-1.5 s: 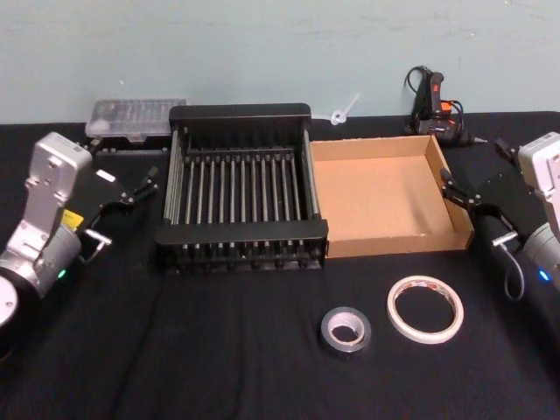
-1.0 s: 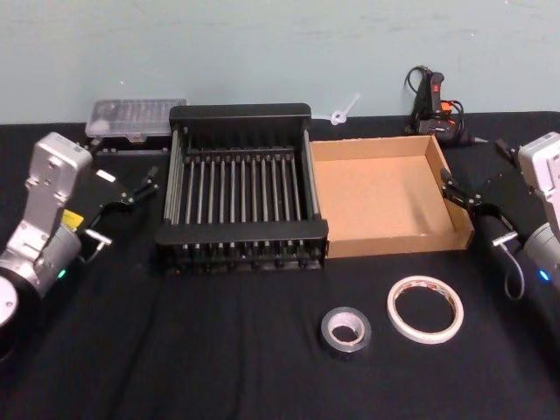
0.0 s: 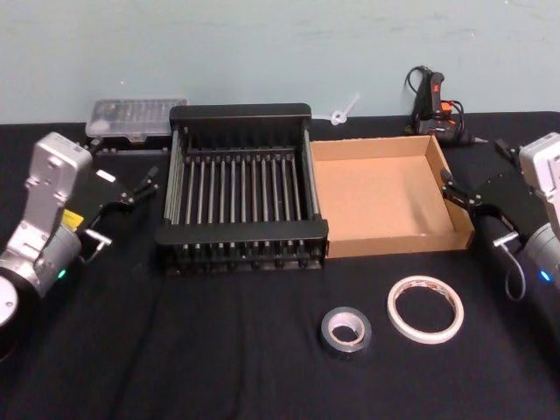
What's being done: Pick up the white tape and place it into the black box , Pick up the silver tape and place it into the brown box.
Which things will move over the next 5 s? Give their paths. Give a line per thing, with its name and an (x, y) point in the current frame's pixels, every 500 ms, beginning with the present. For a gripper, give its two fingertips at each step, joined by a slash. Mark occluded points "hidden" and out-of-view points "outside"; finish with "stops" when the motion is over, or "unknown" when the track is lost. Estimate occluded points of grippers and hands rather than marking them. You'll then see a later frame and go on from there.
robot's right gripper: (444, 169)/(495, 144) (443, 172)/(493, 144) (448, 182)/(499, 156) (447, 216)/(494, 188) (440, 256)/(484, 229) (436, 277)/(479, 252) (433, 291)/(474, 265) (431, 294)/(472, 269) (428, 300)/(468, 274) stops

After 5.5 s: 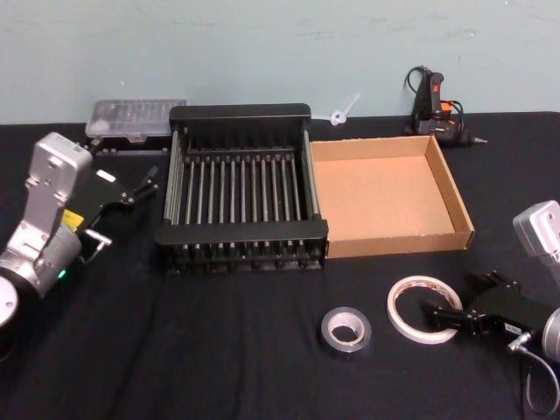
white tape roll: (425, 310) (425, 310) (425, 310) (429, 313) (429, 306) (428, 290) (410, 251) (379, 209) (344, 186) (309, 179) (283, 177)
robot's right gripper: (428, 302)/(468, 277) (431, 299)/(464, 278) (440, 294)/(456, 284) (449, 291)/(452, 288) (449, 291)/(452, 288) (450, 272)/(454, 270) (431, 230)/(435, 227) (400, 185)/(404, 182) (362, 162)/(366, 159) (327, 152)/(330, 149) (295, 153)/(298, 150)

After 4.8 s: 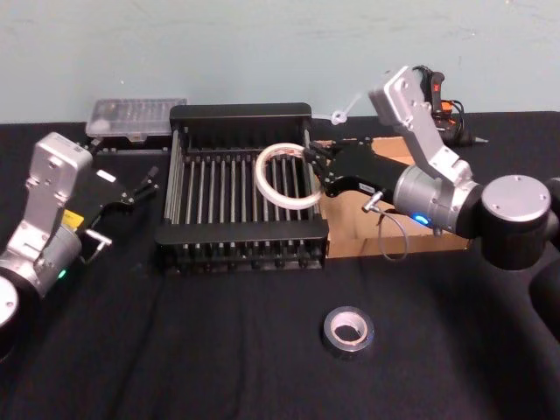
white tape roll: (290, 176) (274, 178) (273, 189) (272, 197) stops
robot's right gripper: (306, 151)/(309, 148) (289, 154)/(293, 151) (290, 154)/(294, 150) (280, 160)/(299, 142) (272, 167)/(307, 135) (284, 156)/(321, 125) (320, 160)/(360, 129) (352, 203)/(392, 171) (355, 263)/(392, 229) (349, 293)/(382, 256) (347, 317)/(377, 277)

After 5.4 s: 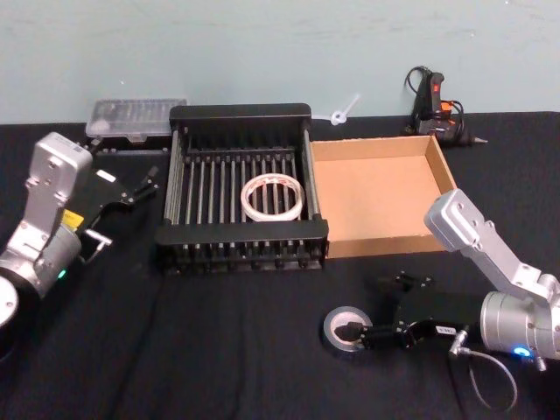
silver tape roll: (348, 332) (348, 332) (348, 332) (348, 332) (348, 332) (348, 332) (352, 331) (358, 333) (367, 296) (375, 260) (381, 233)
robot's right gripper: (349, 325)/(378, 285) (349, 331)/(377, 292) (346, 330)/(374, 292) (344, 331)/(373, 292) (345, 331)/(373, 292) (345, 330)/(371, 294) (351, 321)/(366, 302) (358, 315)/(363, 308) (358, 311)/(363, 304) (370, 255)/(376, 249) (393, 203)/(400, 198)

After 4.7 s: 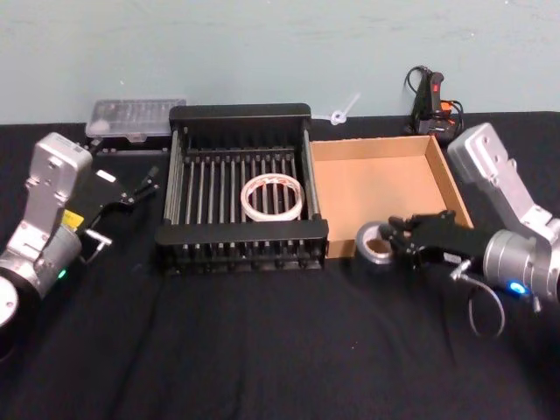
silver tape roll: (379, 245) (382, 225) (386, 205) (386, 203) (387, 206) stops
robot's right gripper: (383, 229)/(389, 223) (396, 190)/(403, 186) (393, 185)/(400, 181) (393, 188)/(400, 184) (388, 190)/(402, 182) (378, 195)/(410, 177) (381, 184)/(422, 163) (409, 146)/(459, 128) (422, 153)/(473, 138) stops

